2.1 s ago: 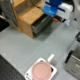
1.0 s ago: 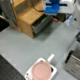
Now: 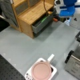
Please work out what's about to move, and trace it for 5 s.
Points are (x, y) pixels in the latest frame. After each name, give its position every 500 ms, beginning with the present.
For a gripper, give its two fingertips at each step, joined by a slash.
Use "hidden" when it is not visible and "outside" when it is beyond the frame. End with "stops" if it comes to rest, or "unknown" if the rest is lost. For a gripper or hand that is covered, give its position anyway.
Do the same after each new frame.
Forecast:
black-framed glass oven door: (79, 40) (79, 40) (79, 40) (79, 40) (79, 40) (79, 40) (78, 40) (75, 39) (74, 39) (76, 39) (79, 40)
gripper: (69, 19)/outside (77, 21)/outside outside outside outside outside outside (73, 31)/outside (66, 29)/(78, 29) (62, 29)/(72, 28) (62, 32)/(72, 32)

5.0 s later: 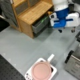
gripper: (62, 32)/(72, 32) (62, 31)/(73, 30) (63, 30)/(74, 29) (67, 28)/(78, 27) (68, 27)/(79, 27) (69, 27)/outside (71, 27)/outside (74, 24)/outside (79, 24)/outside outside outside

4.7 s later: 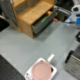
black-framed glass oven door: (79, 40) (79, 40) (79, 40) (78, 40) (76, 39) (73, 39) (72, 39) (71, 39) (70, 40) (69, 41) (69, 41)
gripper: outside outside outside outside (75, 33)/outside (69, 34)/outside (66, 35)/(77, 34) (63, 35)/(74, 35) (61, 35)/(71, 35) (58, 33)/(68, 34) (58, 30)/(68, 30)

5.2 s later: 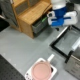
gripper: (59, 30)/(70, 30) (62, 31)/(73, 29) (63, 32)/(74, 29) (66, 33)/(76, 28) (68, 35)/(78, 29) (72, 37)/outside (76, 40)/outside (78, 42)/outside outside outside outside

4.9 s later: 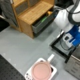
silver oven tray: hidden hidden hidden hidden (79, 47) (77, 46) (76, 45) (74, 43) (73, 42) (73, 42) (72, 43)
teal bowl: hidden hidden hidden hidden hidden (79, 41) (79, 41) (79, 39) (78, 39) (78, 39) (78, 40)
orange toy carrot: hidden hidden hidden hidden hidden hidden hidden (79, 40) (79, 38) (79, 38) (79, 39)
gripper: outside outside outside outside outside (78, 40)/(79, 39) (76, 39)/(78, 38) (73, 37)/(75, 36) (71, 36)/(72, 35) (69, 36)/(70, 35) (66, 37)/(72, 34)

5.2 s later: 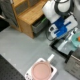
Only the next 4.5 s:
gripper: (66, 38)/(74, 33) (65, 39)/(74, 33) (63, 36)/(73, 31) (63, 37)/(74, 33) (65, 38)/(76, 36) (66, 38)/(77, 36) (68, 39)/(79, 38) (67, 38)/(78, 38) (68, 38)/(77, 38) (71, 39)/(74, 39)

